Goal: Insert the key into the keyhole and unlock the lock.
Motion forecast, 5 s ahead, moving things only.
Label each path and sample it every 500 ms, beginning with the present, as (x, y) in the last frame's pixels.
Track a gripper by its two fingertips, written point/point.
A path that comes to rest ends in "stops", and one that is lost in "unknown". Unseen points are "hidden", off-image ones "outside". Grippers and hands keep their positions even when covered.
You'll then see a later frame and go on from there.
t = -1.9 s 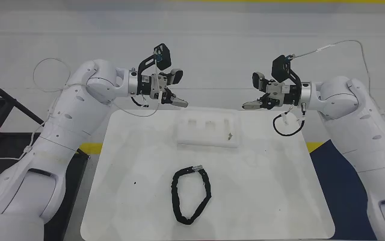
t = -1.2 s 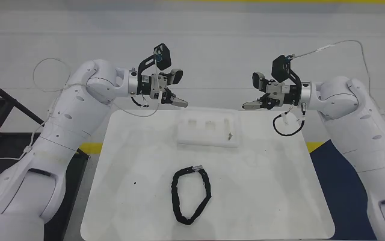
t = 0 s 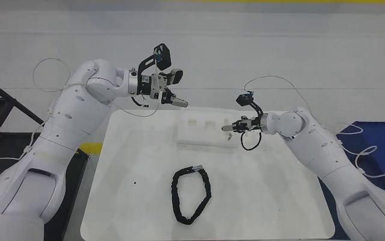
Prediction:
small metal key: (230, 137) (230, 137) (230, 137) (230, 137) (230, 137) (230, 137) (230, 137) (230, 137) (230, 137) (229, 132) (225, 126)
robot's right gripper: (222, 129)/(239, 123) (219, 132)/(241, 130) (219, 130)/(242, 127) (217, 134)/(239, 128) (215, 139)/(235, 133) (221, 138)/(233, 136) (223, 138)/(233, 136) (225, 138)/(231, 137) (229, 136)/(230, 136) (230, 132)/(230, 131) (224, 125)/(224, 125)

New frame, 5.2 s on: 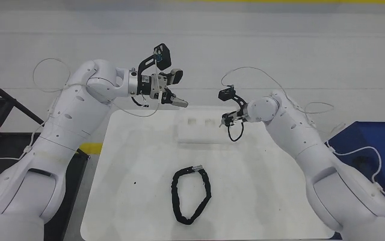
small metal key: (222, 123) (225, 124) (240, 124) (254, 124) stops
robot's left gripper: (182, 75)/(187, 106) (182, 75)/(187, 106) (182, 75)/(187, 106) (182, 75)/(187, 106) (182, 75)/(188, 107) (185, 112)/(190, 143) (191, 134)/(190, 165) (189, 139)/(187, 170) (189, 141)/(191, 171) (191, 149)/(192, 182) (193, 153)/(195, 186)
robot's right gripper: (221, 123)/(222, 122) (221, 126)/(221, 126) (244, 121)/(244, 121) (257, 124)/(257, 124) stops

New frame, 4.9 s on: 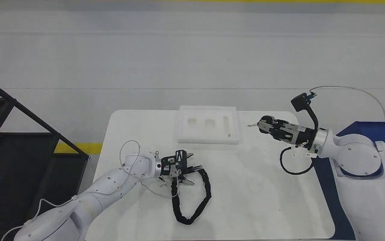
small metal key: (256, 125) (256, 125) (256, 125) (256, 125) (251, 130) (246, 137) (245, 140) (243, 143) (235, 151) (231, 148) (235, 145)
black chain lock: (191, 195) (191, 195) (192, 194) (191, 187) (197, 172) (205, 169) (207, 164) (211, 169) (213, 164) (210, 163) (208, 159)
robot's left gripper: (192, 153)/(193, 185) (195, 155)/(197, 183) (198, 169)/(198, 172) (199, 159)/(199, 162) (206, 153)/(206, 157) (215, 150)/(215, 154) (217, 151)/(216, 155) (218, 149)/(218, 154) (219, 152)/(219, 157) (215, 148)/(216, 152) (215, 143)/(216, 147)
robot's right gripper: (257, 124)/(257, 124) (257, 124)/(257, 124) (257, 124)/(257, 124) (257, 124)/(257, 124) (253, 126)/(253, 126) (246, 138)/(247, 138) (246, 138)/(246, 138) (247, 139)/(247, 139) (234, 152)/(234, 151) (233, 146)/(233, 146) (235, 144)/(235, 143)

